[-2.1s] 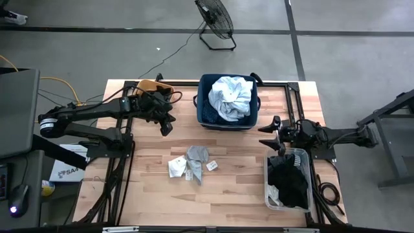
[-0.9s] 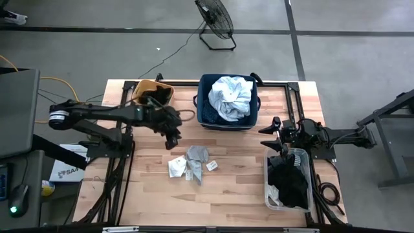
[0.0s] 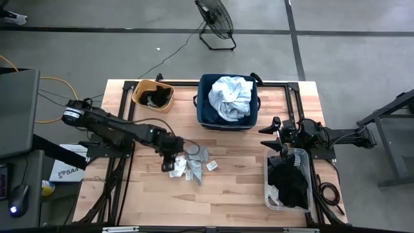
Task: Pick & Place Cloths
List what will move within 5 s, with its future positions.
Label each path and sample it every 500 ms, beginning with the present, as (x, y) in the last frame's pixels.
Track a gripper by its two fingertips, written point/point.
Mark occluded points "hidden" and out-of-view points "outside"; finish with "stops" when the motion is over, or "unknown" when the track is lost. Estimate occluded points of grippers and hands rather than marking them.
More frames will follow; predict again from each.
white sock: (179, 166) (179, 166) (179, 166) (179, 166) (180, 155) (169, 119) (153, 90) (148, 83) (151, 89) (153, 96) (154, 98)
robot's left gripper: (174, 154)/(175, 161) (175, 161)/(170, 172) (179, 161)/(173, 170) (176, 165)/(176, 166) (177, 152)/(177, 152) (168, 116)/(168, 116) (151, 87)/(151, 87) (146, 79)/(146, 79) (151, 80)/(151, 80) (159, 90)/(159, 90) (153, 95)/(153, 95)

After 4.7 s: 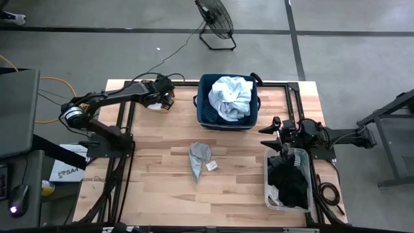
robot's left gripper: (158, 94)/(158, 94) (153, 94)/(153, 94) (155, 94)/(156, 95) (151, 90)/(158, 94) (154, 103)/(158, 109) (153, 103)/(156, 110) (155, 105)/(155, 105) (156, 97)/(156, 97) (159, 97)/(160, 98) (159, 93)/(165, 100) (175, 118)/(176, 128)

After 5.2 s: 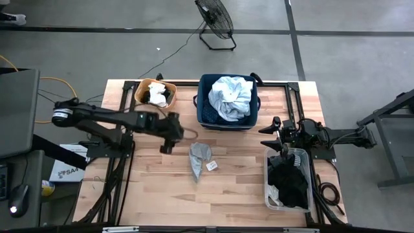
gray sock with tag: (199, 158) (199, 158) (199, 158) (200, 157) (200, 156) (200, 154) (194, 146) (177, 125) (160, 100) (154, 92) (158, 92)
robot's left gripper: (181, 130)/(179, 140) (196, 142)/(190, 157) (198, 150)/(192, 165) (200, 152)/(194, 166) (198, 146)/(195, 161) (198, 150)/(197, 157) (190, 147)/(190, 147) (171, 122)/(171, 123) (157, 100)/(158, 100) (146, 94)/(147, 94) (158, 98)/(158, 98)

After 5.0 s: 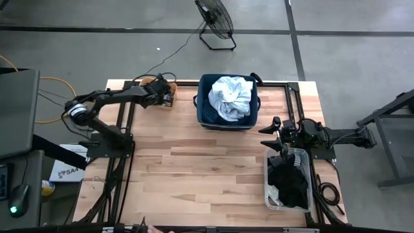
robot's left gripper: (158, 98)/(158, 98) (158, 98)/(161, 99) (148, 91)/(159, 94) (145, 94)/(152, 97) (153, 112)/(153, 112) (151, 101)/(151, 101) (157, 96)/(157, 96) (156, 91)/(158, 92) (155, 91)/(165, 95) (162, 99)/(170, 107) (149, 98)/(157, 101)

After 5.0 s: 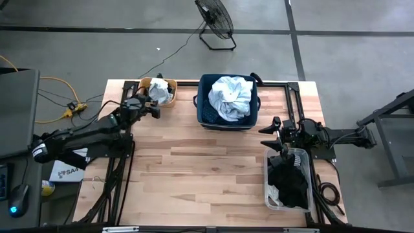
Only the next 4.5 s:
robot's left gripper: (149, 98)/(157, 101) (157, 104)/(160, 105) (161, 94)/(162, 94) (161, 90)/(161, 90) (157, 86)/(158, 86) (160, 84)/(161, 84) (176, 121)/(176, 122) (168, 134)/(168, 135) stops

